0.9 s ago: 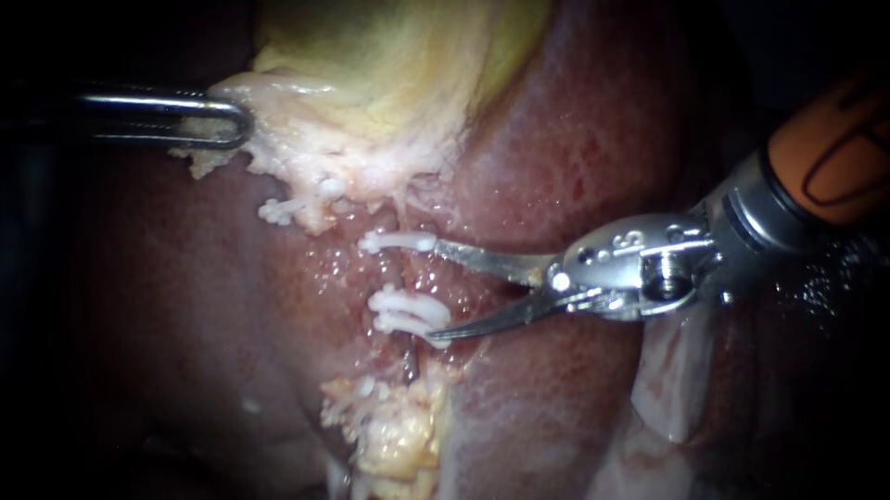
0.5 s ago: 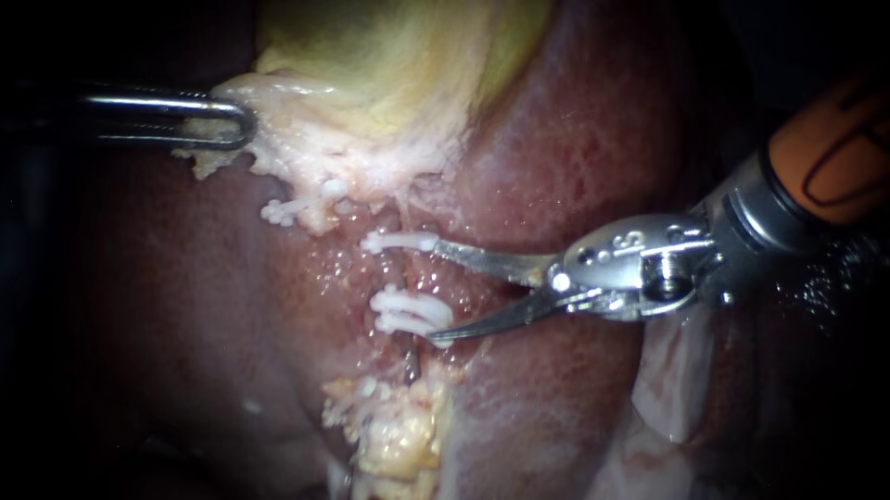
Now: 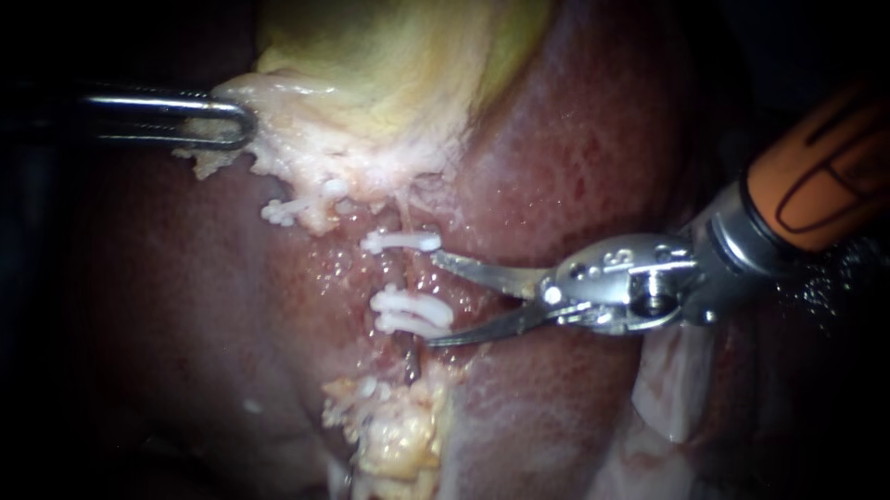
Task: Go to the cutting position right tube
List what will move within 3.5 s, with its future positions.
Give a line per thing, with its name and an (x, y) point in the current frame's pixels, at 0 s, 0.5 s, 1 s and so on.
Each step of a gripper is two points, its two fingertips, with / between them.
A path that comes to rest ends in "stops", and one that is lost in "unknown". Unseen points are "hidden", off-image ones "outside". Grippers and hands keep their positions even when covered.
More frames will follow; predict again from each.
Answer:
white surgical clip: (400, 242) (400, 242) (402, 241) (402, 238) (395, 240) (388, 245) (389, 252) (391, 261)
white surgical clip: (413, 304) (413, 304) (414, 303) (414, 302) (407, 303) (399, 311) (397, 322) (400, 332)
white surgical clip: (413, 326) (413, 326) (415, 326) (416, 325) (409, 326) (404, 333) (404, 342) (407, 349)
right gripper: (431, 254)/(427, 343) (442, 261)/(431, 336) (447, 256)/(442, 327) (439, 251)/(441, 319) (394, 261)/(402, 331) (351, 274)/(362, 344) (323, 279)/(332, 349) (306, 283)/(315, 357)

